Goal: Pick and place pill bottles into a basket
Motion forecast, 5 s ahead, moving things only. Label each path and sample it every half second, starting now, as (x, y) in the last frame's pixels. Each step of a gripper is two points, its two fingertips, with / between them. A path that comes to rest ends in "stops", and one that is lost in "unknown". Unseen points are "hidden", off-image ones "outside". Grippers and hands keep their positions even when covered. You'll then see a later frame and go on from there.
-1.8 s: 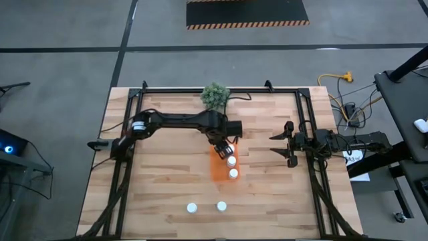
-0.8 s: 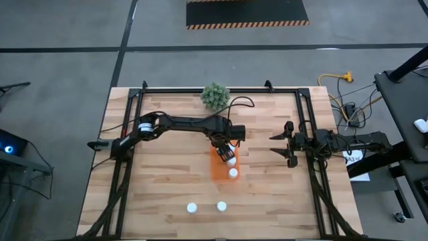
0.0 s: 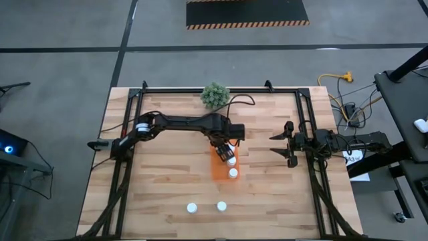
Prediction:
robot's left gripper: (218, 141)/(222, 148) (218, 155)/(222, 163) (212, 191)/(213, 201) (204, 207)/(203, 218) (199, 205)/(196, 216) (197, 206)/(195, 216) (196, 205)/(193, 215) stops

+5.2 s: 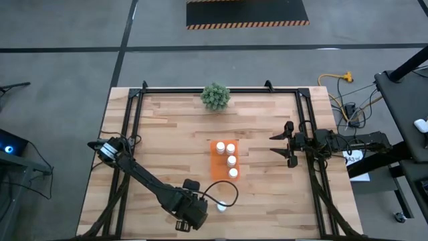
robot's left gripper: (196, 205)/(195, 212) (196, 204)/(195, 211) (201, 197)/(200, 204) (211, 185)/(210, 192) (218, 170)/(217, 177) (220, 154)/(220, 161) (219, 155)/(219, 161) (219, 153)/(220, 159) stops

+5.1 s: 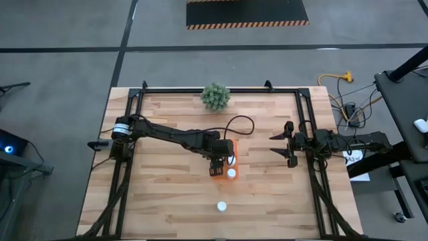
robot's left gripper: (222, 152)/(223, 161) (224, 162)/(224, 172) (232, 185)/(230, 195) (227, 199)/(222, 209) (229, 203)/(222, 211) (231, 206)/(224, 214) (231, 204)/(224, 212) (230, 201)/(223, 209) stops

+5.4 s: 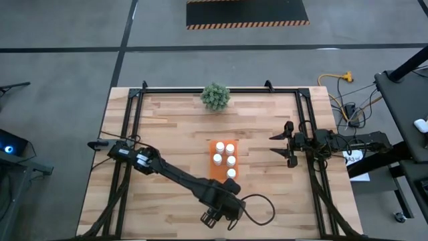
robot's left gripper: (228, 203)/(222, 212) (228, 202)/(222, 210) (229, 201)/(223, 210) (228, 201)/(223, 209) (230, 202)/(224, 210) (227, 204)/(224, 210) (223, 196)/(220, 203) (225, 172)/(224, 179) (224, 165)/(224, 172) (220, 167)/(219, 174) (220, 165)/(219, 176)

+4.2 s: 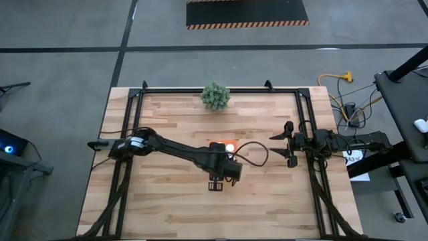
robot's left gripper: (220, 165)/(220, 171) (220, 167)/(219, 174) (220, 165)/(219, 176) (223, 162)/(221, 174) (227, 160)/(225, 171) (217, 157)/(214, 169) (199, 152)/(195, 164) (192, 145)/(188, 157) (178, 141)/(174, 154) (157, 141)/(152, 154) (158, 135)/(156, 148)

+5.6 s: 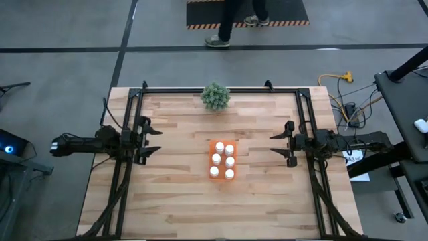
robot's left gripper: (163, 134)/(162, 147) (169, 140)/(168, 152) (171, 142)/(170, 154) stops

